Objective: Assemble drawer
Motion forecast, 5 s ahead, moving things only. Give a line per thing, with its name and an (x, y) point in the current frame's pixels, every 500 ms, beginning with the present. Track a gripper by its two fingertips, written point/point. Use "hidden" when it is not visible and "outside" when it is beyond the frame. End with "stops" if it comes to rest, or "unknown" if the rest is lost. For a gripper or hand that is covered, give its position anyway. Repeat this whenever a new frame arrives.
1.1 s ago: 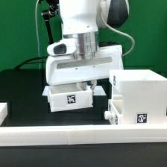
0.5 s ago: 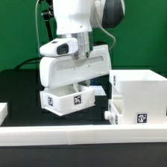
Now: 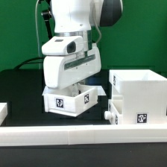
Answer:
small white drawer with knob: (71, 99) (76, 98) (82, 95) (85, 96) (92, 97) (96, 99) (100, 99) (103, 99) (105, 99) stops
gripper: (78, 97)/(79, 97) (73, 94)/(73, 93) (72, 93)/(72, 93) (75, 93)/(75, 93) (81, 94)/(80, 93) (84, 96)/(84, 96) (88, 97)/(87, 96) (91, 97)/(91, 97) (94, 97)/(94, 97) (94, 97)/(94, 97) (97, 89)/(93, 82)

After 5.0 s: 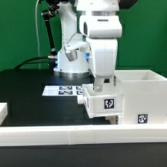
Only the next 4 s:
small white drawer with knob: (105, 100) (105, 100) (105, 100) (107, 100) (115, 99) (123, 98) (130, 98) (133, 97) (134, 97)
gripper: (97, 89)/(93, 82) (75, 80)/(71, 72) (67, 89)/(65, 79) (74, 104)/(71, 92) (95, 104)/(91, 92) (101, 104)/(97, 92) (113, 104)/(107, 92) (90, 101)/(86, 89) (80, 95)/(78, 84)

